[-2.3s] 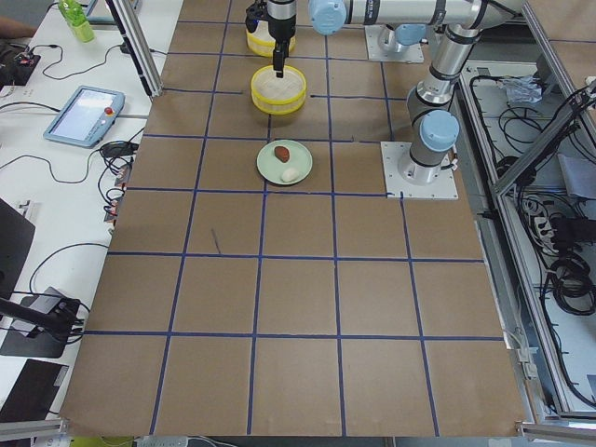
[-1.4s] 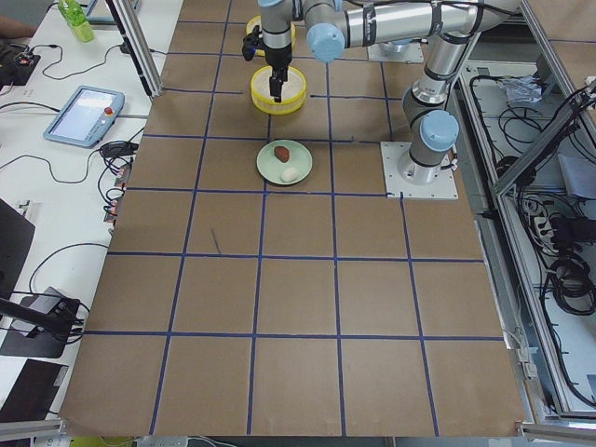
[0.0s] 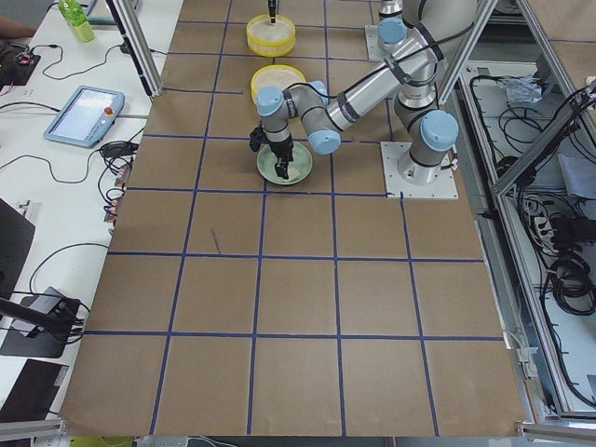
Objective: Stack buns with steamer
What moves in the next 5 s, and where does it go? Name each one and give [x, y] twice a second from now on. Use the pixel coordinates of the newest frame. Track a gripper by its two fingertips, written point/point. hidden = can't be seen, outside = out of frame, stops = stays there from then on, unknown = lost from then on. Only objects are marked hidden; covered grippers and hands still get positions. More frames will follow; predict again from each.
white bun: [290, 174] [285, 165] [280, 154] [273, 121] [266, 89] [265, 78] [266, 87] hidden hidden hidden hidden
yellow steamer tier: [271, 35] [271, 34] [272, 33] [272, 21] [272, 10] [270, 11] [267, 22] [270, 36] [272, 51] [275, 61] [277, 71]
robot's left gripper: [286, 179]/[291, 161] [289, 176]/[290, 171] [279, 154]/[280, 153] [272, 104]/[272, 103] [265, 76]/[265, 75] [266, 78]/[266, 77] [268, 83]/[267, 69] [254, 100]/[258, 83] [270, 147]/[276, 129] [271, 164]/[276, 146] [273, 165]/[277, 153]
robot's right gripper: [274, 26]/[274, 18] [275, 24]/[275, 23] [273, 21]/[273, 20] outside outside outside [275, 11]/[275, 10] [276, 22]/[276, 21] [278, 39]/[279, 38] [281, 55]/[281, 54] [283, 58]/[283, 56]

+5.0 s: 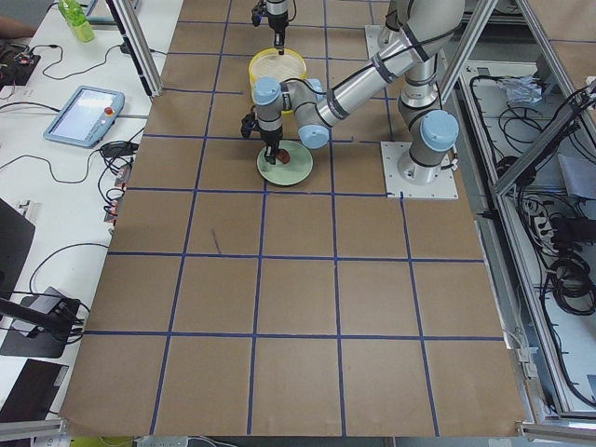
brown bun: [281, 156] [279, 151] [276, 146] [273, 134] [270, 114] [269, 95] [270, 78] [271, 64] [269, 75] stops
robot's left gripper: [273, 165]/[277, 152] [275, 161]/[276, 158] [268, 151]/[269, 150] [267, 137]/[268, 136] [265, 123]/[265, 122] [262, 88]/[262, 87] [266, 58]/[266, 56] [266, 65]/[266, 61] [263, 70]/[264, 52] [254, 82]/[259, 62] [276, 80]/[282, 61]
robot's right gripper: [283, 57]/[283, 56] [284, 59]/[284, 58] [284, 59]/[284, 58] [283, 61]/[284, 56] [278, 55]/[281, 43] [278, 12]/outside outside stops

